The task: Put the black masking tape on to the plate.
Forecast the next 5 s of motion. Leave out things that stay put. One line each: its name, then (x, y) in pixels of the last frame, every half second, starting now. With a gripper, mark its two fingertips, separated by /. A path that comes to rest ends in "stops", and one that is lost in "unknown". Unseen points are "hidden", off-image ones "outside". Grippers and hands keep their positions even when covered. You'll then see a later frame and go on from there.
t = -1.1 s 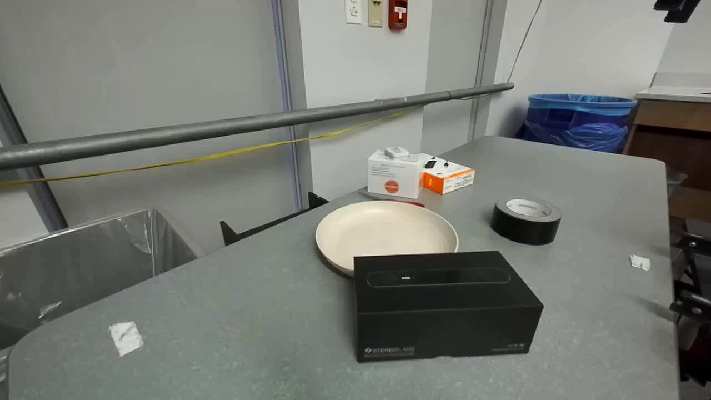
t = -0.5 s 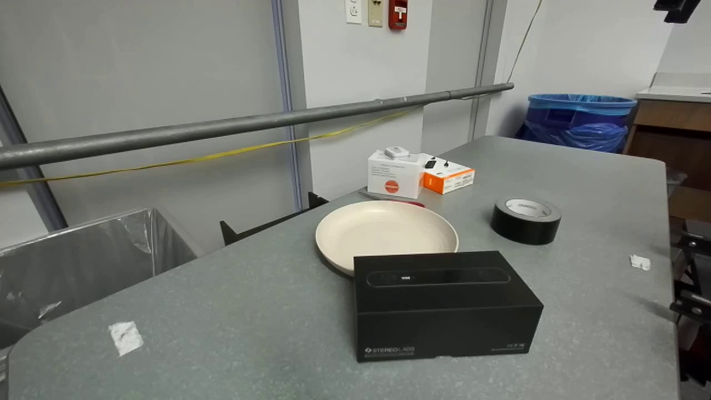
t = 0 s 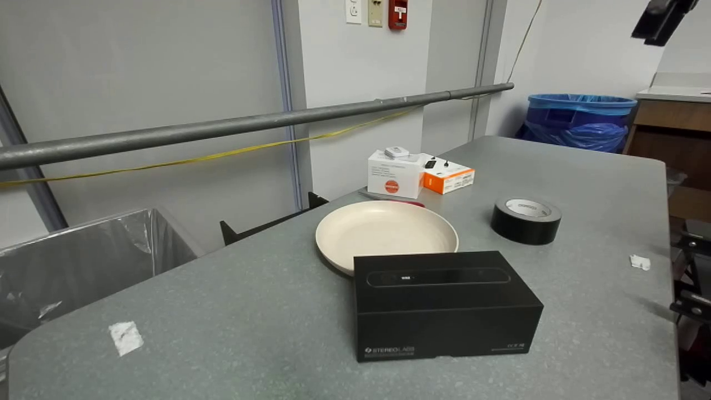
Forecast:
black tape roll: (526, 221) (526, 221) (526, 221) (526, 221) (526, 221) (523, 219) (518, 215) (500, 190) (492, 182) (458, 192) (403, 207)
robot gripper: (571, 118)/(589, 113) (571, 120)/(589, 115) (563, 149)/(584, 142) (538, 177)/(562, 169) (512, 204)/(539, 195) (498, 219)/(522, 209) (491, 225)/(509, 214) (472, 204)/(489, 193) (462, 197)/(479, 185) (429, 206)/(445, 194) (375, 218)/(391, 207)

